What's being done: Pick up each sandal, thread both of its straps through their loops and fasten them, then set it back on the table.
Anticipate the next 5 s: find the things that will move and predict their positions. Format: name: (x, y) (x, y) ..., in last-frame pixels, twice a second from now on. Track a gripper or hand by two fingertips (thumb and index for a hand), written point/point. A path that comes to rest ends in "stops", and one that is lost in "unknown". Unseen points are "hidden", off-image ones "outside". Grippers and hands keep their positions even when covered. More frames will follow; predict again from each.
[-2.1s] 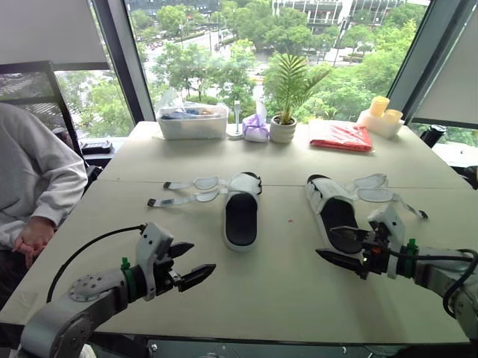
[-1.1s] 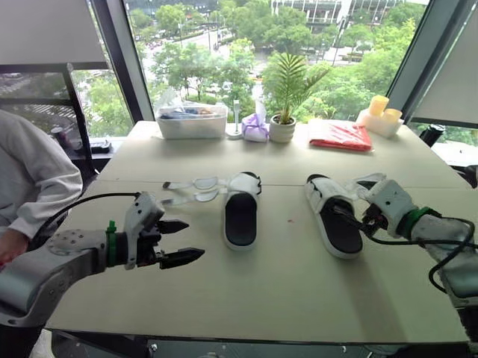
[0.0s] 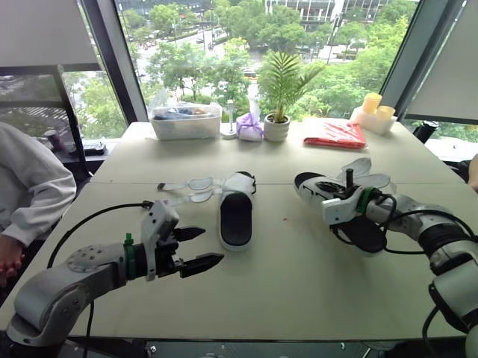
white and black sandal: (341, 211) (328, 233) (317, 251) (317, 251) (321, 252) (329, 253) (332, 255) stops
left gripper: (206, 230)/(224, 255) (210, 233)/(229, 258) (217, 233)/(235, 257) (242, 233)/(251, 250) (271, 247)/(271, 252) (283, 249)/(282, 254) (287, 250)/(286, 255) stops
right gripper: (315, 183)/(317, 188) (303, 220)/(303, 224) (294, 243)/(300, 249) (324, 202)/(335, 221) (347, 174)/(344, 193) (324, 186)/(327, 194) (320, 187)/(327, 206) (322, 177)/(327, 194) (326, 158)/(328, 165) (318, 166)/(317, 174) (307, 180)/(302, 192)
human hand: (20, 263)/(4, 285) (20, 265)/(3, 287) (20, 267)/(4, 289) (20, 268)/(4, 289) (19, 269)/(3, 288) (19, 268)/(4, 283) (15, 272)/(2, 283) outside outside outside outside

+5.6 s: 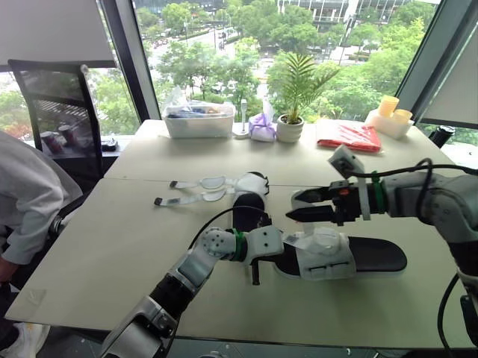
right gripper: (294, 198)/(285, 215) (299, 224)/(294, 244) (298, 245)/(297, 249) (302, 241)/(303, 254) (306, 236)/(308, 260) (307, 233)/(308, 264) (307, 231)/(308, 268) (309, 235)/(309, 272) (312, 242)/(310, 275) (307, 241)/(302, 270) (291, 245)/(289, 254)

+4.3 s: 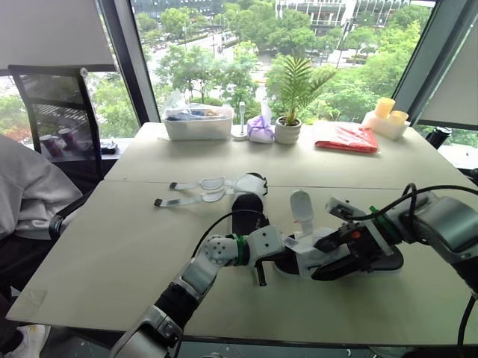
white and black sandal: (337, 254) (337, 254) (337, 254) (337, 261) (337, 271) (341, 264) (342, 261) stops
left gripper: (291, 249)/(291, 254) (291, 249)/(291, 254) (291, 249)/(290, 255) (290, 251)/(289, 257) (288, 255)/(288, 260) (292, 257)/(291, 262) (295, 259)/(294, 265) (298, 262)/(297, 267) stops
right gripper: (314, 245)/(311, 277) (297, 242)/(294, 261) (293, 236)/(292, 240) (306, 241)/(307, 244) (325, 277)/(326, 284) (356, 252)/(355, 280) (359, 257)/(357, 285) (342, 282)/(342, 297) (326, 307)/(326, 310) (326, 274)/(326, 277) (326, 242)/(326, 244)

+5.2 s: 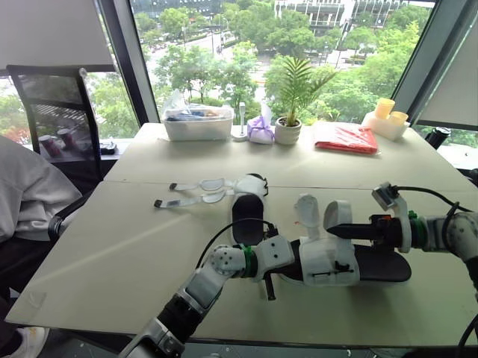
white and black sandal: (344, 260) (346, 263) (353, 271) stops
left gripper: (300, 263)/(299, 268) (299, 263)/(299, 268) (299, 262)/(298, 268) (299, 263)/(299, 268) (302, 268)/(302, 273) (305, 268)/(305, 274) (306, 268)/(305, 274) (307, 269)/(307, 274) stops
right gripper: (326, 229)/(326, 231) (328, 235)/(328, 237) (324, 248)/(324, 250) (335, 258)/(334, 261) (385, 268)/(382, 277) (367, 281)/(357, 293) (357, 282)/(346, 291) (363, 286)/(355, 295) (366, 292)/(357, 304) (362, 288)/(354, 300) (351, 289)/(349, 294)

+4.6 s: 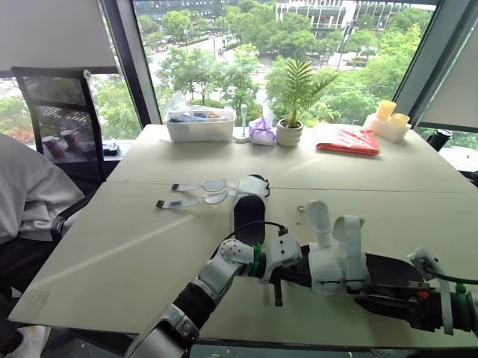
right gripper: (362, 288)/(354, 299) (349, 289)/(347, 292) (355, 321)/(354, 325) (355, 327)/(354, 331) (335, 242)/(334, 245) (345, 228)/(345, 231) (344, 220)/(344, 223) (336, 221)/(336, 225) (340, 224)/(339, 226) (334, 228)/(333, 231) (348, 226)/(333, 235)

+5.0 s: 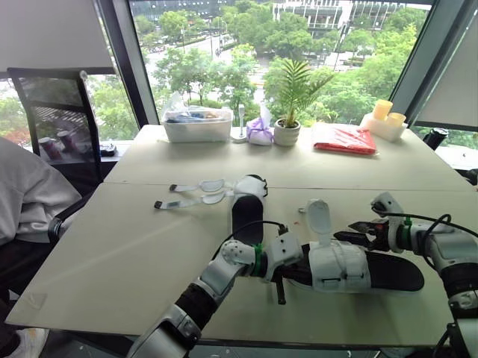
right gripper: (348, 226)/(333, 235) (335, 221)/(326, 227) (322, 216)/(318, 219) (309, 209)/(309, 212) (298, 201)/(298, 204) (287, 193)/(287, 196) (291, 191)/(291, 193) (298, 189)/(298, 192) (300, 201)/(300, 204) (309, 222)/(314, 244) (359, 227)/(358, 266)

